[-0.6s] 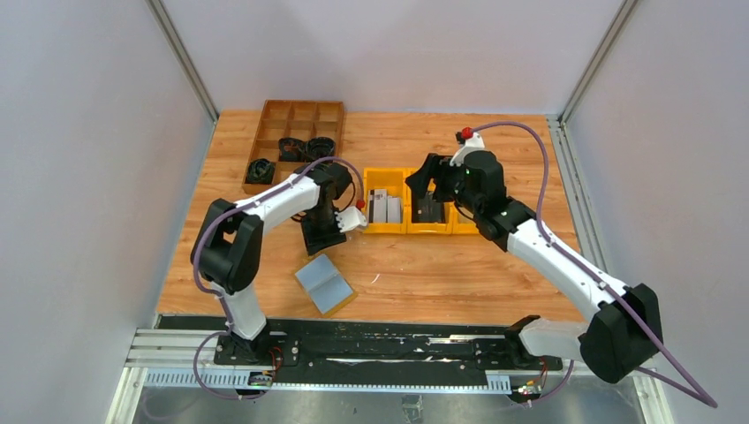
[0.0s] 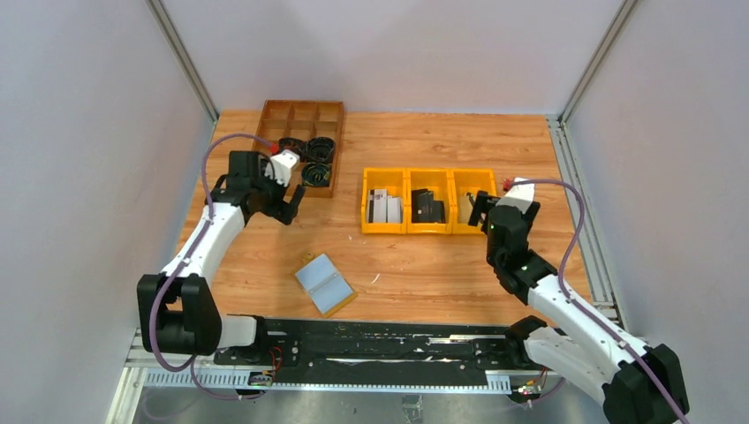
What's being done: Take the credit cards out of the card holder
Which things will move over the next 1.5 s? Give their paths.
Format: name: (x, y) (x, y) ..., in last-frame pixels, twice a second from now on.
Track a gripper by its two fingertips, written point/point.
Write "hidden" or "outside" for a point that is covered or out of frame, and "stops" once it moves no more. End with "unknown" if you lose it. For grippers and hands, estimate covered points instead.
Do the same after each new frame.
robot's right gripper: (482, 201)/(515, 208) (526, 230)/(555, 244) (505, 217)/(537, 223) (501, 214)/(534, 219)

